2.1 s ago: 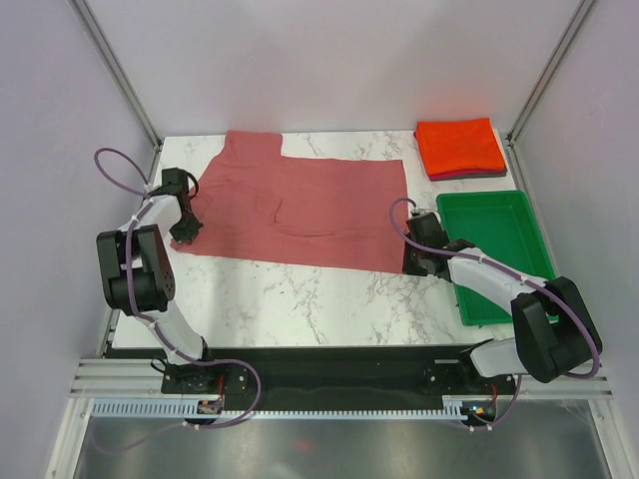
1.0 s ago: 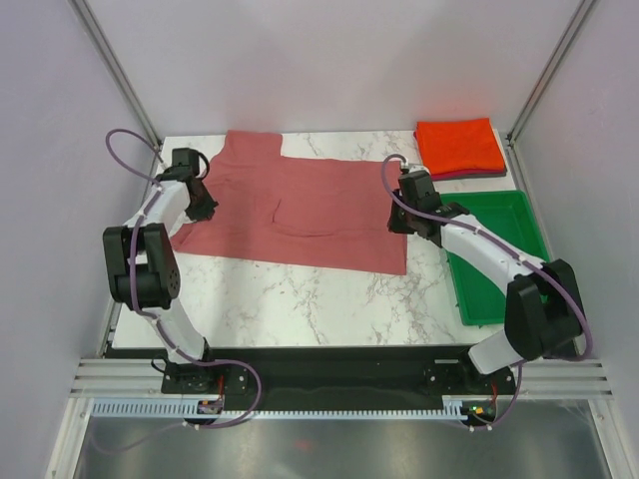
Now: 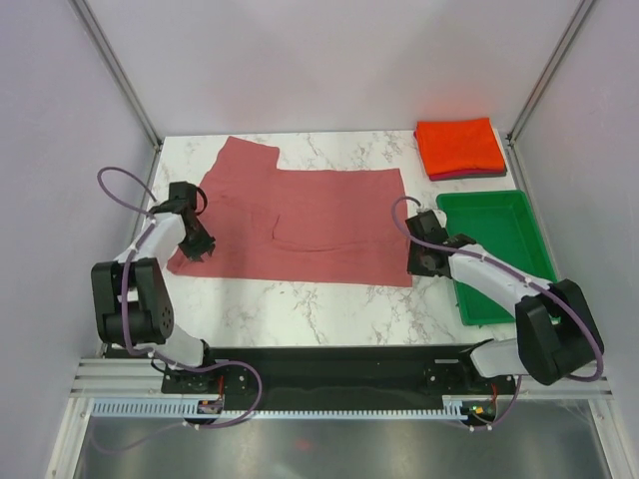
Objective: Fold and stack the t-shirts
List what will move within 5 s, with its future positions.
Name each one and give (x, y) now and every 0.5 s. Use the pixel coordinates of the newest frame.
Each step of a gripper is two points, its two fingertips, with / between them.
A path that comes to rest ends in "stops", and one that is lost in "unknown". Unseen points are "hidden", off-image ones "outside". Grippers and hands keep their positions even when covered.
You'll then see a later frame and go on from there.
dusty pink t-shirt: (295, 222) (295, 222) (295, 222) (295, 222) (294, 221) (294, 221) (293, 221) (294, 221) (295, 224) (295, 233) (296, 237)
robot's left gripper: (203, 259)/(208, 255) (198, 171)/(210, 164) (202, 161)/(215, 153) (212, 157)/(224, 149) (228, 153)/(229, 152) (228, 147)/(228, 147) (211, 141)/(211, 141) (208, 147)/(208, 147) (196, 155)/(196, 155) (198, 177)/(198, 177) (194, 193)/(194, 193)
robot's right gripper: (412, 270)/(416, 271) (399, 172)/(413, 173) (391, 165)/(405, 165) (393, 168)/(406, 168) (392, 169)/(401, 168) (396, 165)/(396, 165) (401, 170)/(401, 170) (402, 163)/(402, 163) (404, 172)/(404, 172) (411, 181)/(411, 181) (412, 203)/(412, 203)

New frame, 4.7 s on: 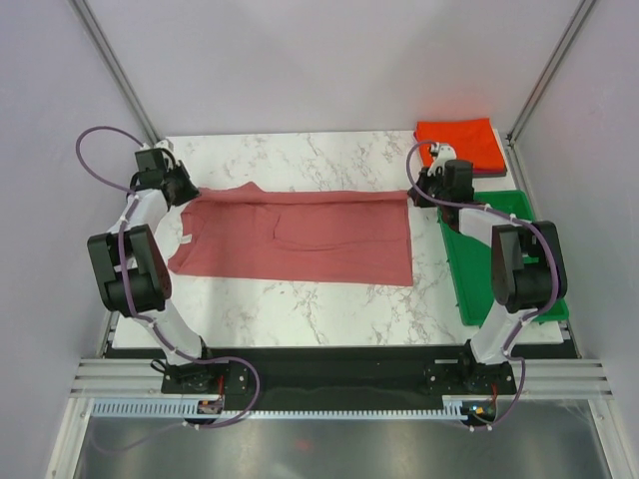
robot's left gripper: (198, 192)/(198, 192) (192, 200)/(192, 200) (195, 221)/(195, 221) (192, 224)/(192, 224) (183, 220)/(188, 217) (186, 238)/(190, 234) (170, 229)/(177, 221) (191, 227)/(196, 220) stops
robot's right gripper: (410, 192)/(410, 192) (413, 202)/(413, 202) (409, 226)/(409, 226) (412, 229)/(412, 229) (392, 212)/(399, 213) (381, 232)/(388, 234) (297, 198)/(307, 196) (256, 210)/(266, 205) (246, 214)/(253, 210) (242, 214)/(250, 208) (247, 211)/(248, 210)

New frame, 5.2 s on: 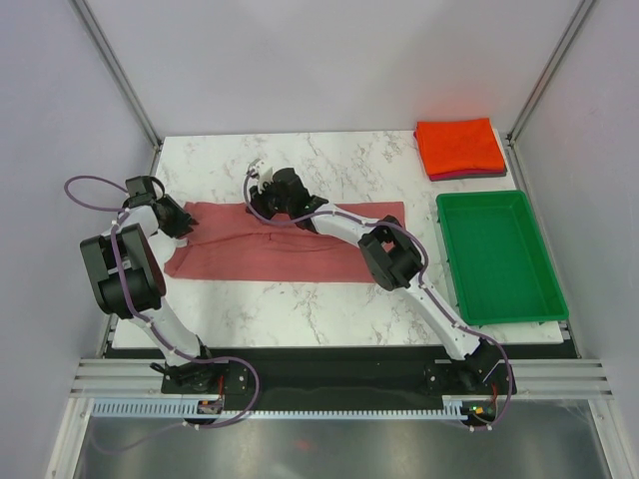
robot's left gripper: (192, 228)/(196, 223) (188, 223)/(192, 218) (186, 224)/(191, 219) (191, 229)/(194, 226) (187, 228)/(192, 223) (176, 214)/(182, 208) (179, 228)/(185, 222) (189, 233)/(193, 228) (198, 241)/(202, 237) (196, 238)/(196, 238) (192, 246)/(192, 246)
robot's right gripper: (247, 210)/(249, 209) (238, 206)/(238, 206) (236, 205)/(241, 199) (245, 209)/(248, 205) (244, 209)/(244, 209) (240, 228)/(240, 228) (254, 260)/(254, 260) stops

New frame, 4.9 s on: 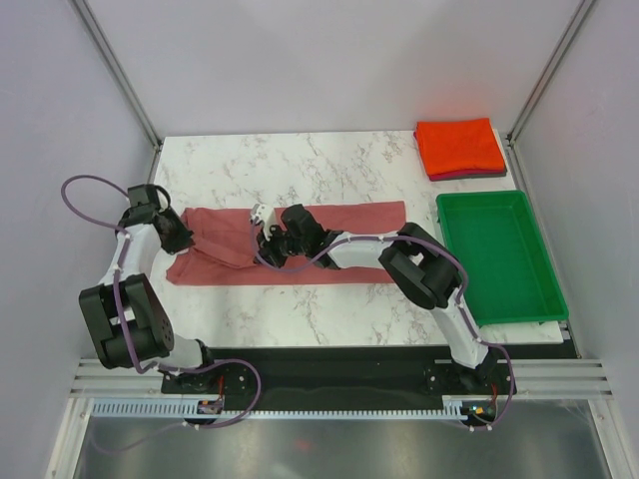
dusty pink t-shirt: (293, 244) (297, 248) (297, 249) (297, 249) (297, 249) (297, 249) (297, 249) (297, 249) (297, 247) (298, 235) (299, 232)
robot's left gripper: (192, 243)/(192, 243) (195, 270)/(196, 269) (186, 261)/(190, 257) (194, 272)/(199, 268) (196, 275)/(200, 272) (190, 274)/(195, 269) (194, 277)/(196, 274) (184, 242)/(188, 238) (194, 220)/(197, 216) (216, 170)/(221, 166) (190, 197)/(193, 194)
robot's right gripper: (255, 261)/(255, 261) (262, 267)/(263, 265) (261, 259)/(265, 255) (258, 263)/(266, 261) (271, 267)/(271, 267) (273, 266)/(273, 266) (274, 266)/(274, 266) (287, 242)/(289, 242) (306, 220)/(308, 219) (328, 214)/(330, 214) (329, 225)/(331, 225)

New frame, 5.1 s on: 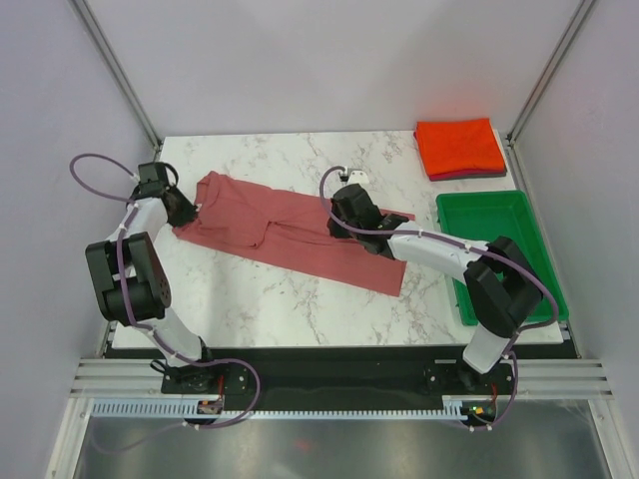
robot's left gripper: (194, 217)/(196, 216) (198, 230)/(199, 229) (195, 232)/(197, 230) (197, 233)/(199, 231) (196, 226)/(198, 224) (199, 226)/(199, 226) (194, 223)/(194, 223) (194, 239)/(194, 239) (191, 243)/(191, 243) (188, 235)/(190, 232) (208, 223)/(211, 221)
robot's right gripper: (330, 223)/(332, 223) (330, 222)/(332, 222) (330, 222)/(332, 222) (330, 222)/(332, 222) (329, 222)/(332, 222) (329, 223)/(332, 223) (328, 224)/(331, 224) (327, 226)/(330, 226) (317, 230)/(325, 229) (269, 233)/(278, 232) (259, 240)/(266, 239)

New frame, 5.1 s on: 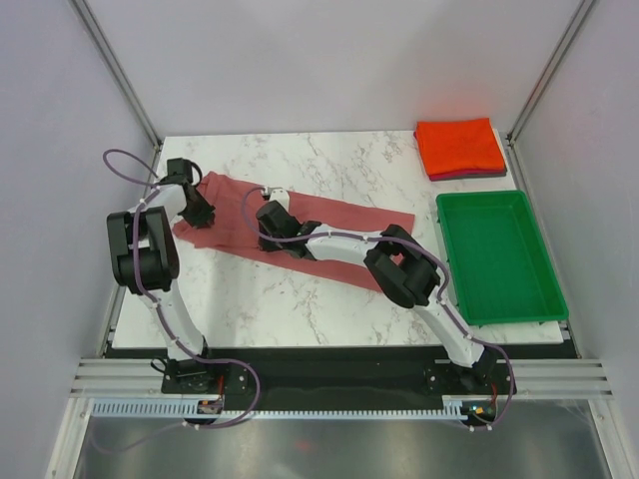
dusty pink t-shirt: (299, 232) (299, 232) (299, 232) (299, 229) (302, 215) (305, 207) (305, 207) (303, 211) (300, 224) (299, 233) (299, 233)
robot's left gripper: (209, 224)/(212, 222) (209, 222)/(212, 220) (223, 204)/(227, 202) (245, 210)/(247, 209) (265, 170)/(268, 167) (294, 167)/(294, 167) (352, 256)/(352, 256) (354, 268)/(354, 268) (303, 306)/(303, 306) (272, 242)/(274, 242) (262, 189)/(262, 189)
robot's right gripper: (261, 241)/(266, 240) (272, 241)/(272, 241) (285, 221)/(290, 221) (328, 214)/(335, 213) (363, 207)/(370, 207) (384, 219)/(391, 219) (394, 228)/(402, 227) (395, 230)/(402, 230) (386, 224)/(395, 224) (368, 244)/(377, 242) (361, 244)/(371, 242)

